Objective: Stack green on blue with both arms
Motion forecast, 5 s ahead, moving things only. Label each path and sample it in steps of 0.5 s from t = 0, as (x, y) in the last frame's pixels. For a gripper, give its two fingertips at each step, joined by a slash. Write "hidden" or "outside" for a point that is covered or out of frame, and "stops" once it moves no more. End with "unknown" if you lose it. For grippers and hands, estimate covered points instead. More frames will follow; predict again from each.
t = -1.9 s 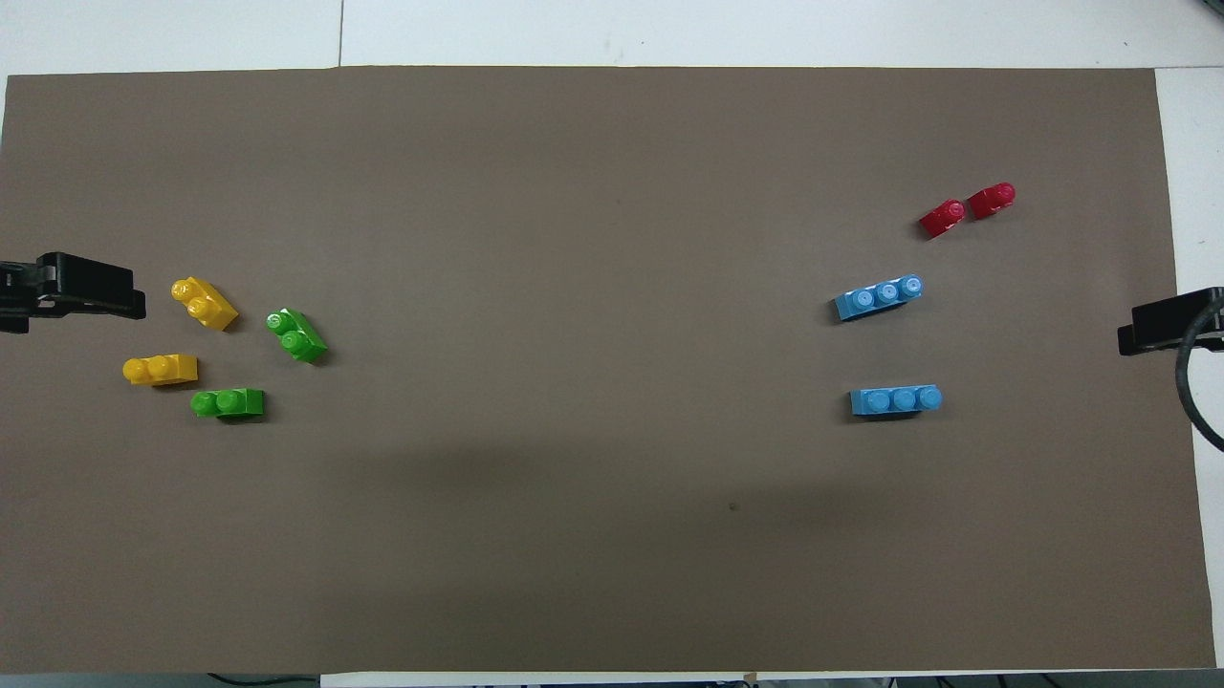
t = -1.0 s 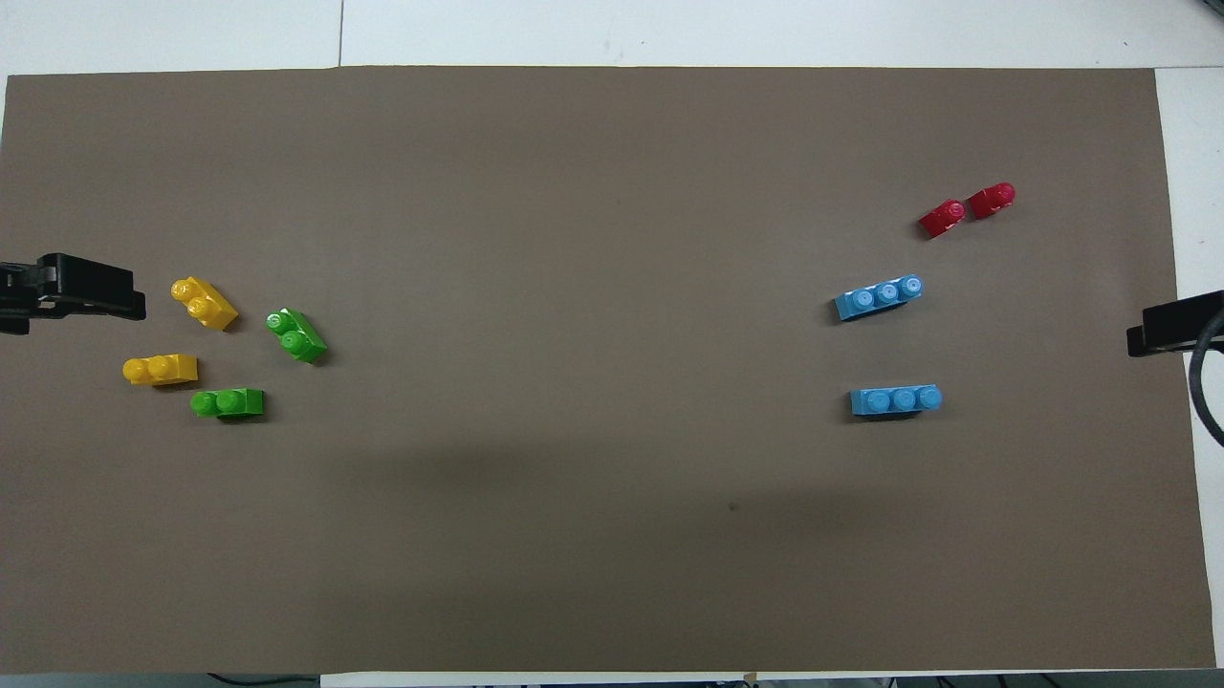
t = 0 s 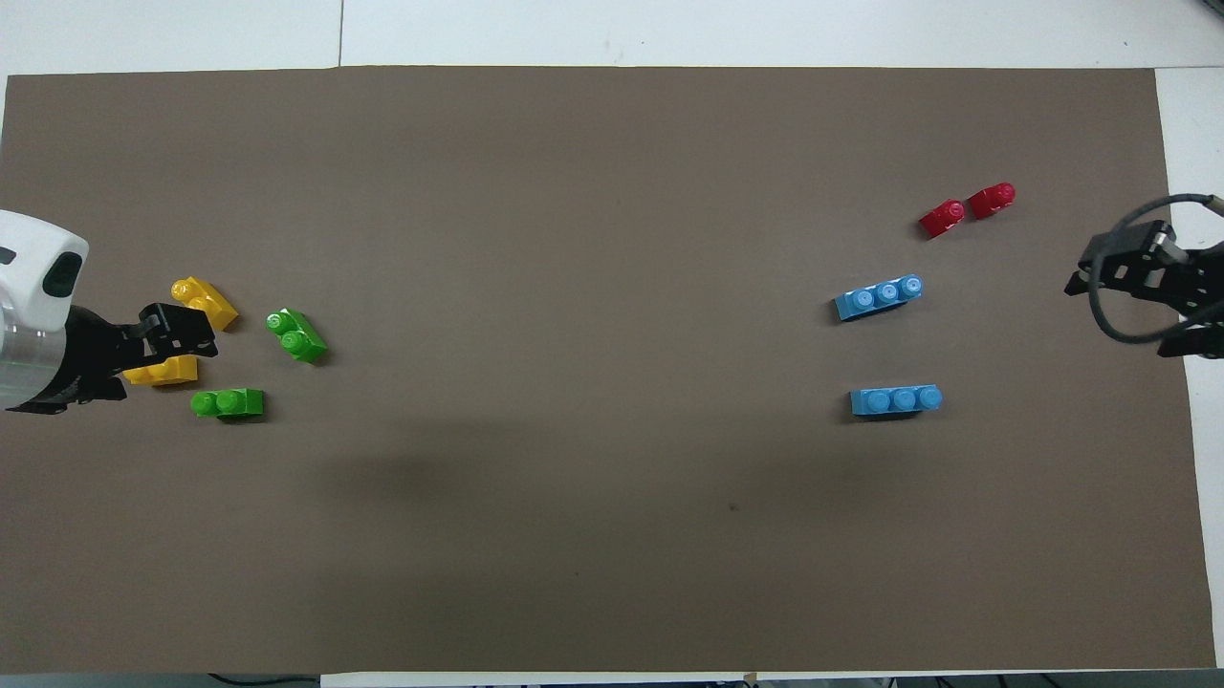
green brick: (296, 334) (296, 334) (296, 334) (296, 334) (296, 335) (296, 338) (291, 329) (274, 309) (254, 290) stops
robot's left gripper: (202, 345)/(116, 386) (251, 311)/(188, 361) (274, 292)/(222, 345) (289, 290)/(242, 341) (307, 299)/(259, 347) (304, 311)/(275, 340) (295, 310)/(277, 328) (271, 283)/(255, 304) (248, 268)/(238, 295) (256, 274)/(248, 303) (254, 274)/(247, 303)
robot's right gripper: (1171, 343)/(1080, 287) (1041, 330)/(993, 256) (1001, 327)/(965, 256) (963, 321)/(930, 256) (936, 319)/(906, 256) (929, 322)/(902, 260) (915, 326)/(891, 264) (913, 325)/(890, 263) (918, 323)/(899, 267) (913, 313)/(904, 291) (893, 308)/(884, 285)

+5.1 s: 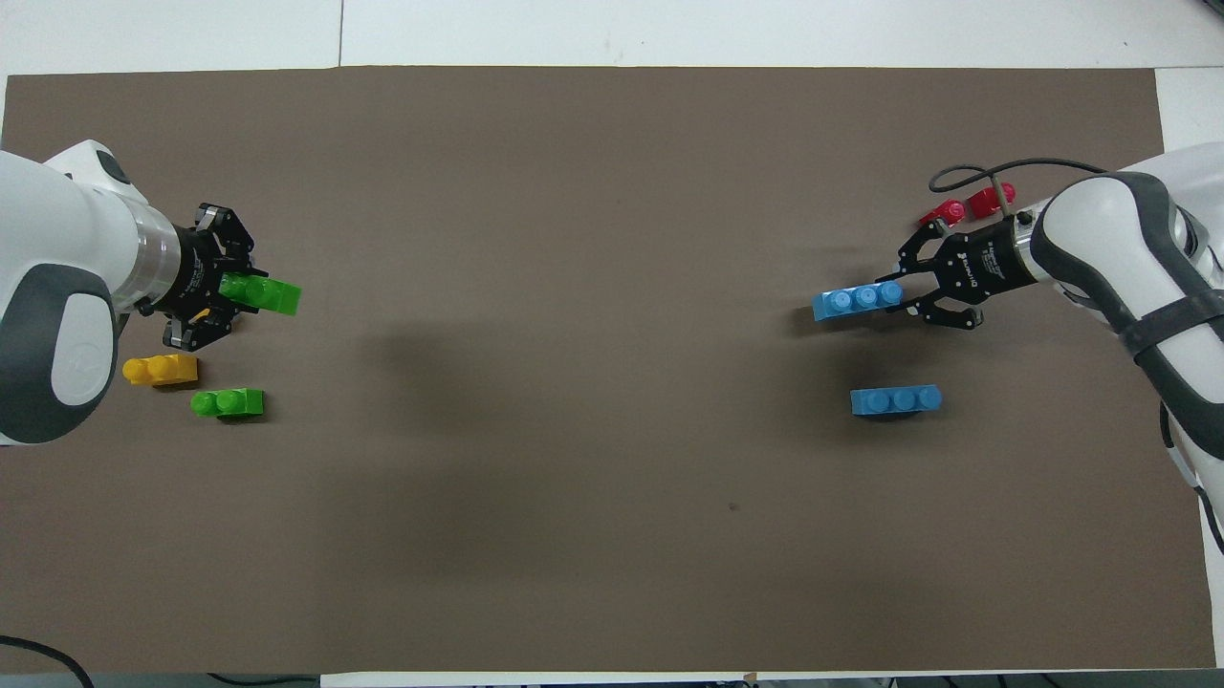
green brick: (260, 292) (263, 292) (292, 295) (349, 301) (443, 308) (521, 318) (556, 325) hidden hidden hidden hidden
blue brick: (857, 300) (769, 285) (681, 300) (618, 340) (615, 351) (616, 352) (616, 352) (616, 352) hidden hidden hidden
robot's left gripper: (254, 273)/(247, 303) (252, 270)/(247, 300) (294, 282)/(290, 312) (347, 285)/(346, 316) (430, 294)/(432, 324) (510, 310)/(515, 338) (554, 316)/(560, 343) (577, 325)/(582, 351) (583, 332)/(588, 357) stops
robot's right gripper: (879, 303)/(870, 279) (776, 299)/(770, 273) (653, 336)/(646, 310) (645, 355)/(639, 330) stops

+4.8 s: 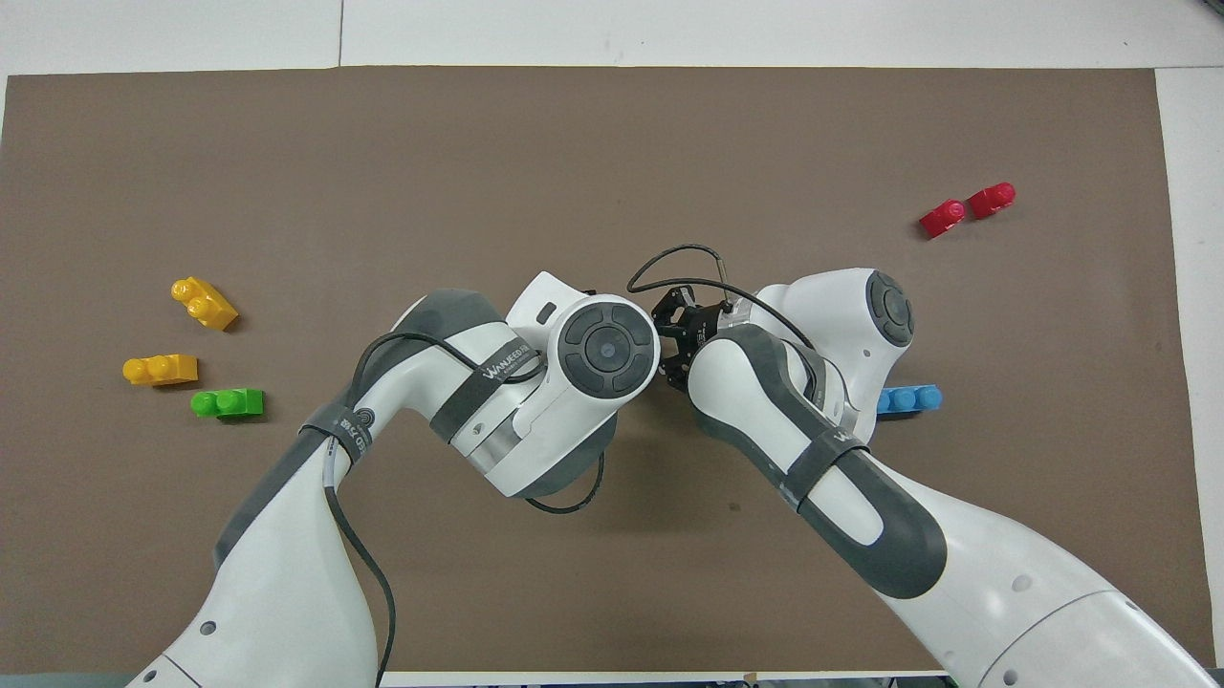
robot's left gripper: (586, 336)/(590, 362) (585, 337)/(589, 362) (566, 309)/(577, 376) (484, 266)/(493, 342) (386, 241)/(379, 321) (294, 230)/(257, 303) (187, 265)/(109, 315) (150, 292)/(48, 315) (148, 293)/(43, 306) (137, 288)/(28, 301) (135, 292)/(25, 304)
robot's right gripper: (649, 360)/(644, 336) (649, 360)/(644, 336) (650, 360)/(644, 336) (659, 366)/(648, 313) (659, 366)/(648, 314) (682, 361)/(670, 302) (739, 321)/(715, 260) (878, 266)/(815, 213) (1032, 245)/(938, 229) (1106, 277)/(999, 279) (1143, 289)/(1031, 290)

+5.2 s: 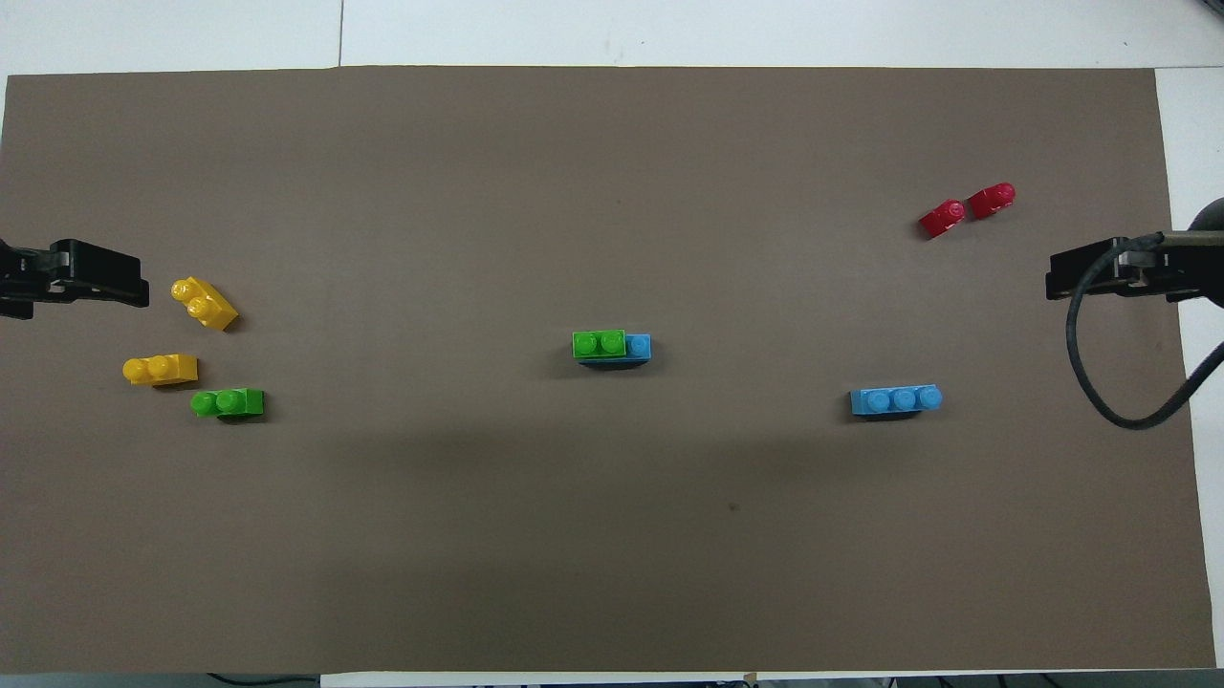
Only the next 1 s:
robot's right gripper: (1170, 288)/(1056, 286) (1167, 297)/(1056, 294) (1173, 330)/(1060, 326)

